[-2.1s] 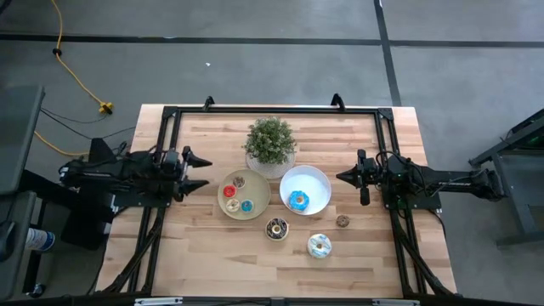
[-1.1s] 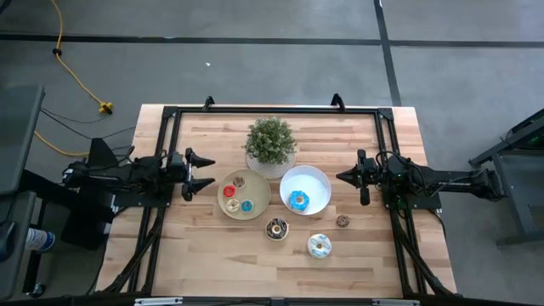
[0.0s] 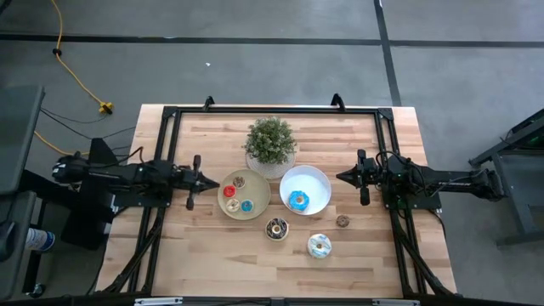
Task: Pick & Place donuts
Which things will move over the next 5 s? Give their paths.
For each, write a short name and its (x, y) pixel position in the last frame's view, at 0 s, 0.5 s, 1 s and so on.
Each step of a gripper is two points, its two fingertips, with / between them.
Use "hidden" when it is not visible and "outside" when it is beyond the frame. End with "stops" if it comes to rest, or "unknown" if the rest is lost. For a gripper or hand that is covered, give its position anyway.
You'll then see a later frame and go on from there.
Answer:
robot's left gripper: (220, 186)/(220, 186) (221, 180)/(221, 180) (216, 171)/(216, 171) (213, 179)/(213, 179) stops
robot's right gripper: (336, 177)/(336, 177) (336, 177)/(336, 177) (336, 177)/(336, 177) (336, 177)/(336, 177) (336, 177)/(336, 176) (336, 177)/(336, 177) (336, 177)/(336, 177) (336, 177)/(336, 177) (341, 175)/(341, 175) (355, 172)/(355, 172) (364, 183)/(364, 183)

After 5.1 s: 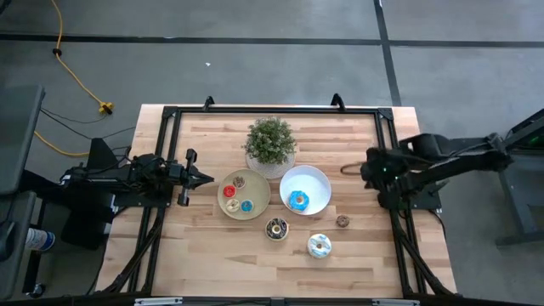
robot's right gripper: (365, 189)/(365, 189) (363, 213)/(363, 213) (352, 220)/(352, 220) (348, 223)/(345, 216) (347, 228)/(342, 215) (346, 228)/(342, 213) (343, 229)/(340, 212) (341, 229)/(341, 213) (342, 229)/(343, 213) stops

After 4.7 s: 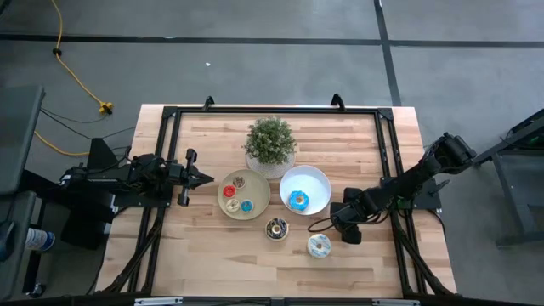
small brown donut: hidden hidden hidden (312, 205) (282, 193) hidden hidden hidden hidden hidden hidden
robot's right gripper: (344, 228)/(345, 215) (343, 227)/(344, 217) (335, 226)/(335, 217) (313, 214)/(313, 204) (282, 198)/(282, 188) (260, 198)/(261, 188) (257, 203)/(258, 193) stops

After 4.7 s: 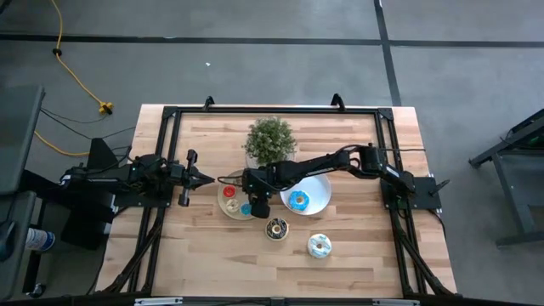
robot's right gripper: (254, 204)/(255, 195) (254, 203)/(255, 195) (254, 204)/(255, 195) (254, 204)/(255, 196) (254, 206)/(255, 195) (254, 204)/(256, 190) (256, 201)/(258, 187) (268, 208)/(266, 192) (291, 221)/(286, 204) (292, 250)/(284, 234) (284, 240)/(280, 224)

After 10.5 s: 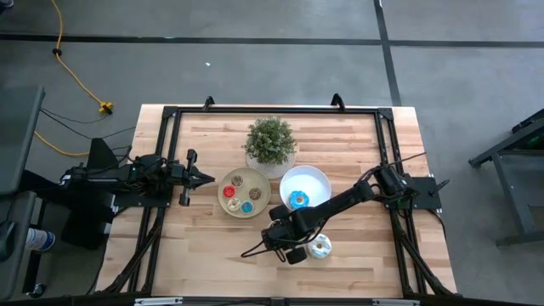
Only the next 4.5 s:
robot's right gripper: (282, 241)/(280, 236) (285, 234)/(282, 228) (293, 216)/(294, 210) (293, 192)/(296, 187) (290, 182)/(295, 178) (289, 185)/(293, 181) (289, 184)/(294, 180) (290, 181)/(294, 178) (292, 185)/(296, 181) (291, 186)/(295, 181)

